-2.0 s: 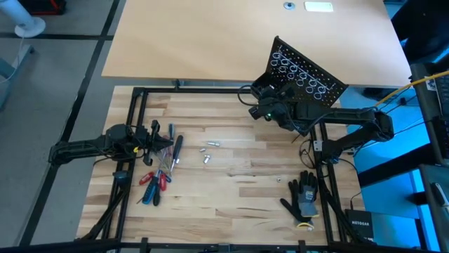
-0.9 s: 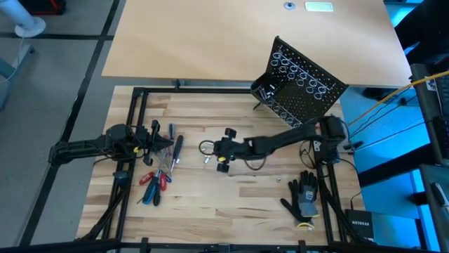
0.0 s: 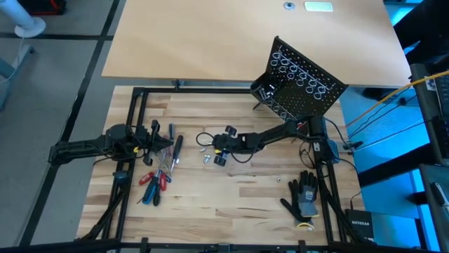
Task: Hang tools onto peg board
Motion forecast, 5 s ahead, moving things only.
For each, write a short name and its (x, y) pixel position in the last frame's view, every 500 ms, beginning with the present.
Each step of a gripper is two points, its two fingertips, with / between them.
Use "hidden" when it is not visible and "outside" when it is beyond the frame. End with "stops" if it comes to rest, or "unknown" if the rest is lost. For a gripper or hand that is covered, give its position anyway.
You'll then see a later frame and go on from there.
long silver socket: (213, 143) (213, 143) (218, 136) (246, 97) (258, 85) (265, 88) stops
robot's right gripper: (215, 148)/(218, 142) (217, 147)/(218, 144) (221, 137)/(223, 135) (251, 101)/(254, 99) (262, 89)/(265, 87) (254, 97)/(261, 91) (224, 137)/(228, 130) (210, 159)/(212, 152) stops

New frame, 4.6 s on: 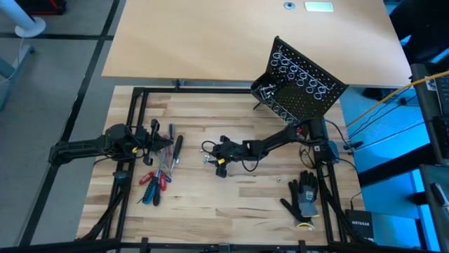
short silver socket: (208, 156) (208, 156) (208, 156) (208, 156) (210, 145) (220, 132) (240, 108) (257, 89) hidden (265, 93) (265, 93)
short silver socket: (206, 160) (205, 160) (205, 160) (204, 160) (200, 160) (196, 160) (191, 160) (186, 159) (181, 157) stops
robot's right gripper: (208, 161)/(210, 154) (209, 159)/(210, 153) (208, 159)/(210, 152) (209, 157)/(209, 154) (211, 145)/(212, 142) (216, 138)/(217, 135) (240, 107)/(242, 104) (258, 91)/(260, 89) (260, 91)/(266, 87) (230, 120)/(235, 112) (212, 143)/(214, 135)

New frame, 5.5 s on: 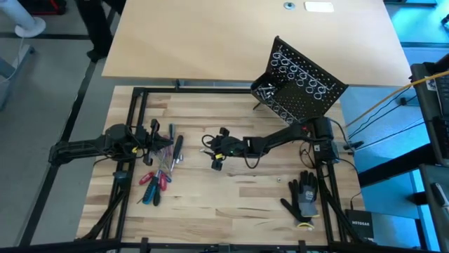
small silver socket: (203, 150) (203, 150) (203, 150) (203, 150) (201, 150) (204, 139) (229, 114) (248, 96) (260, 86) hidden hidden
white tower fan: (19, 15) (19, 15) (19, 15) (19, 15) (27, 13) (60, 18) (73, 23) (78, 25) stops
robot's right gripper: (204, 151)/(206, 143) (201, 153)/(203, 145) (202, 153)/(204, 145) (202, 153)/(204, 148) (203, 151)/(203, 148) (204, 141)/(205, 138) (228, 115)/(230, 113) (254, 92)/(258, 90) (264, 90)/(267, 88) (264, 92)/(268, 89) (252, 102)/(260, 95)

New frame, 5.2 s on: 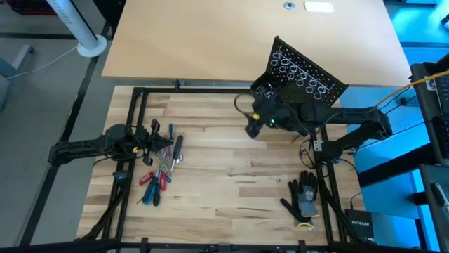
robot's right gripper: (245, 117)/(252, 109) (258, 159)/(264, 151) (274, 183)/(281, 177) (275, 183)/(283, 178) (275, 184)/(282, 179) (276, 182)/(278, 181) (271, 180)/(273, 178) (262, 170)/(264, 167) (254, 139)/(257, 137) (256, 98)/(259, 96) (262, 87)/(265, 86)

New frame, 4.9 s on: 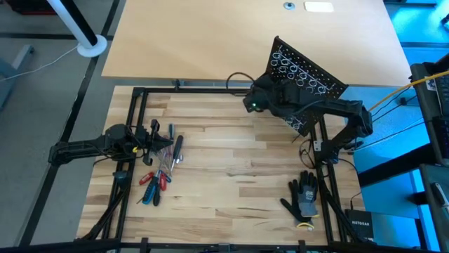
robot's left gripper: (173, 143)/(173, 143) (173, 143)/(173, 143) (173, 143)/(173, 143) (173, 143)/(173, 143) (171, 142)/(171, 142) (179, 142)/(179, 142) (185, 152)/(185, 152) (183, 159)/(183, 159) (181, 154)/(184, 158) stops
robot's right gripper: (261, 89)/(264, 87) (261, 88)/(266, 85) (249, 97)/(256, 92) (225, 133)/(230, 125) (218, 169)/(221, 161) (233, 182)/(235, 175) (237, 174)/(240, 167) (234, 176)/(238, 168) (234, 179)/(237, 171) stops

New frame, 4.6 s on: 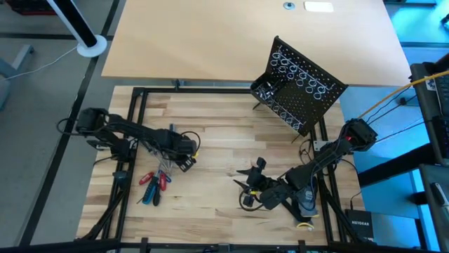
short silver socket: hidden hidden hidden hidden (210, 176) (213, 179) (215, 182) (215, 183) (214, 183) (218, 169) (223, 153)
robot's left gripper: (179, 155)/(182, 159) (180, 154)/(183, 158) (182, 156)/(183, 158) (192, 159)/(192, 161) (205, 170)/(204, 172) (212, 180)/(212, 182) (214, 181)/(214, 183) (214, 181)/(213, 183) (214, 181)/(213, 183) (215, 177)/(214, 183) (202, 154)/(202, 161)
robot's right gripper: (234, 180)/(237, 172) (234, 180)/(237, 172) (234, 182)/(237, 174) (230, 181)/(232, 172) (216, 183)/(215, 174) (214, 186)/(213, 177) (214, 189)/(212, 180) (213, 187)/(211, 181) (213, 186)/(212, 182) (213, 184)/(212, 181) (218, 163)/(219, 159)

